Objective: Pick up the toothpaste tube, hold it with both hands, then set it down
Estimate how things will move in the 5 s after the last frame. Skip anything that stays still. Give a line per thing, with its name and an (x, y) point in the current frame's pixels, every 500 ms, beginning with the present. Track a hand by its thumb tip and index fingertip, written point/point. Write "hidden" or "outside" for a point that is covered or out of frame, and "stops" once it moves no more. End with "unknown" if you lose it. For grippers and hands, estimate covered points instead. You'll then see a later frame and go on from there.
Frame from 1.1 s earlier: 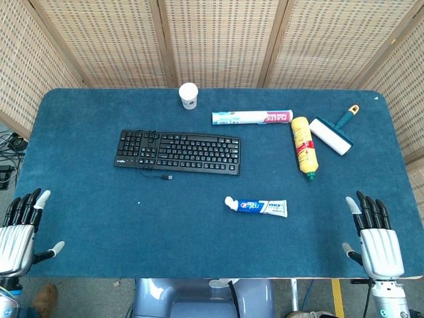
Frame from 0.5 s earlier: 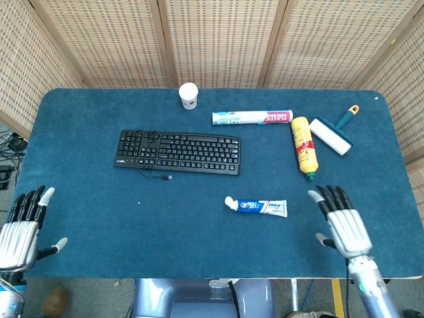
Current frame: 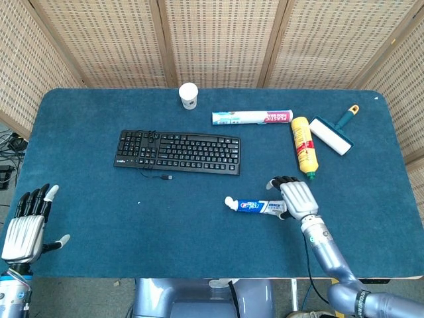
blue and white toothpaste tube: (256, 206) (256, 206) (256, 206) (255, 204) (247, 198) (226, 189) (199, 183) (195, 185) (190, 186) (190, 185) (193, 183)
left hand: (69, 236)/(58, 185) (70, 235)/(59, 185) (70, 236)/(60, 186) (71, 236)/(60, 186) (77, 230)/(67, 179) (102, 207)/(94, 158) (142, 174)/(136, 129) (176, 171)/(171, 130) (192, 173)/(187, 133) (190, 173)/(185, 135) (183, 170)/(179, 134)
right hand: (280, 217)/(267, 187) (261, 214)/(253, 194) (260, 215)/(253, 196) (259, 212)/(253, 197) (251, 205)/(247, 192) (231, 196)/(227, 182) (205, 189)/(200, 176) (200, 192)/(195, 177) (196, 193)/(191, 177) stops

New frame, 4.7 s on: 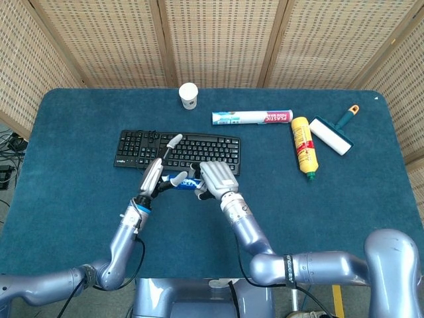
blue and white toothpaste tube: (193, 184) (193, 183) (194, 182) (196, 182) (200, 182) (203, 182) (203, 181) (205, 181) (208, 180) (225, 185) (235, 190)
left hand: (186, 172)/(182, 135) (180, 168)/(177, 134) (176, 165)/(176, 133) (175, 163)/(176, 133) (176, 161)/(178, 133) (179, 160)/(181, 133) (179, 160)/(182, 132) (182, 160)/(183, 132) (179, 161)/(182, 133) (149, 161)/(138, 122) (122, 166)/(102, 120)
right hand: (195, 191)/(190, 176) (195, 190)/(189, 176) (196, 189)/(189, 174) (195, 188)/(188, 174) (193, 188)/(187, 174) (193, 188)/(186, 174) (193, 187)/(185, 173) (194, 187)/(186, 172) (197, 185)/(189, 172) (214, 190)/(207, 177) (227, 197)/(219, 181)

